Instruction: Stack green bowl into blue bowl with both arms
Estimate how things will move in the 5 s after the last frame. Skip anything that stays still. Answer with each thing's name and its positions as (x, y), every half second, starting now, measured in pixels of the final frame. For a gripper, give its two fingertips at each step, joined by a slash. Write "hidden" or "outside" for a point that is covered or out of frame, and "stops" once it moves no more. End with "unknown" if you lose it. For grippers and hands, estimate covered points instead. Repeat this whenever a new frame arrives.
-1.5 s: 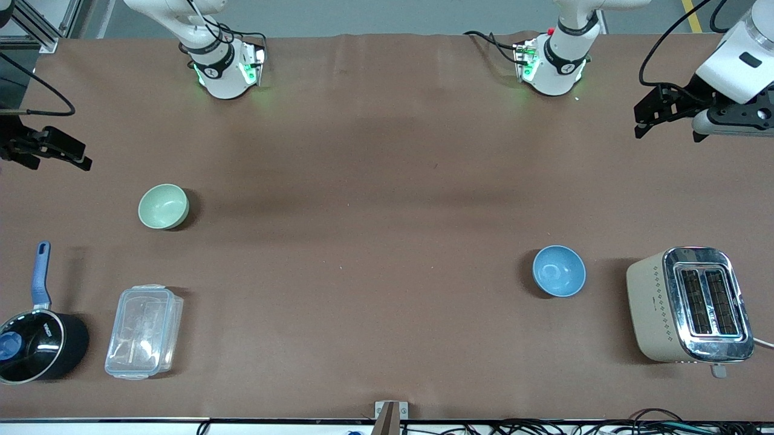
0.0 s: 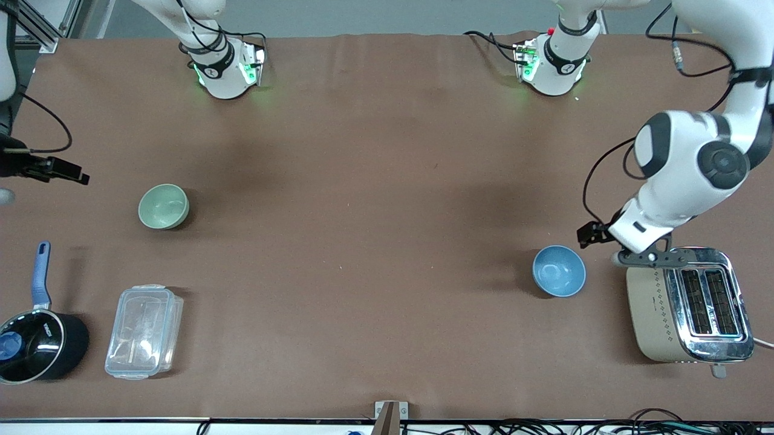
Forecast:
green bowl: (163, 207) (163, 207) (163, 207) (163, 207) (158, 204) (175, 206) (227, 208) (288, 209) (345, 211) (363, 213) (367, 216)
blue bowl: (559, 271) (559, 271) (559, 271) (542, 277) (472, 264) (400, 234) (377, 223) (373, 222) stops
robot's left gripper: (583, 246)/(621, 248) (560, 275)/(589, 277) (571, 278)/(593, 280) (573, 283)/(575, 283) (499, 267)/(501, 267) (410, 223)/(412, 223) (389, 217)/(391, 217) (382, 232)/(404, 224) (438, 252)/(472, 239) (514, 243)/(558, 232) (569, 197)/(620, 191)
robot's right gripper: (53, 179)/(88, 181) (102, 185)/(130, 186) (134, 195)/(157, 198) (146, 200)/(158, 202) (148, 201)/(149, 201) (140, 204)/(141, 204) (218, 211)/(220, 212) (296, 212)/(298, 213) (326, 205)/(327, 205) (342, 209)/(344, 209) (346, 207)/(349, 208)

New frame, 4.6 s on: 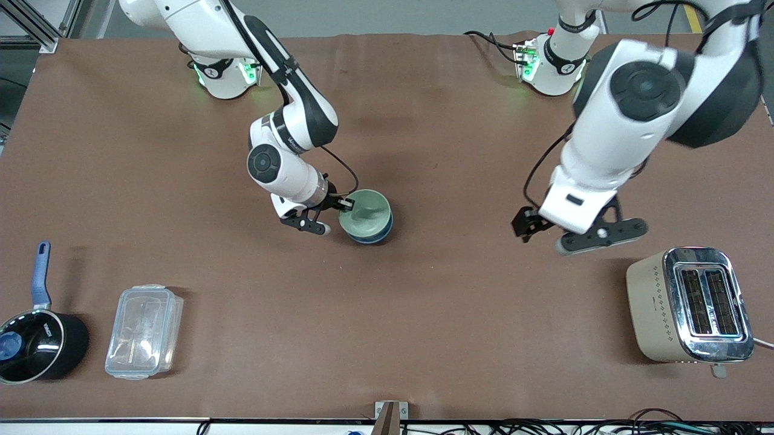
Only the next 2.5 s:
robot's left gripper: (525, 238)/(569, 228) (578, 190)/(630, 185) (624, 166)/(675, 164) (628, 155)/(680, 154) (623, 159)/(675, 159) (631, 159)/(683, 162)
robot's right gripper: (345, 208)/(346, 209) (346, 207)/(349, 208) (348, 208)/(350, 208) (334, 213)/(349, 218) (226, 229)/(254, 241) (135, 212)/(169, 220)

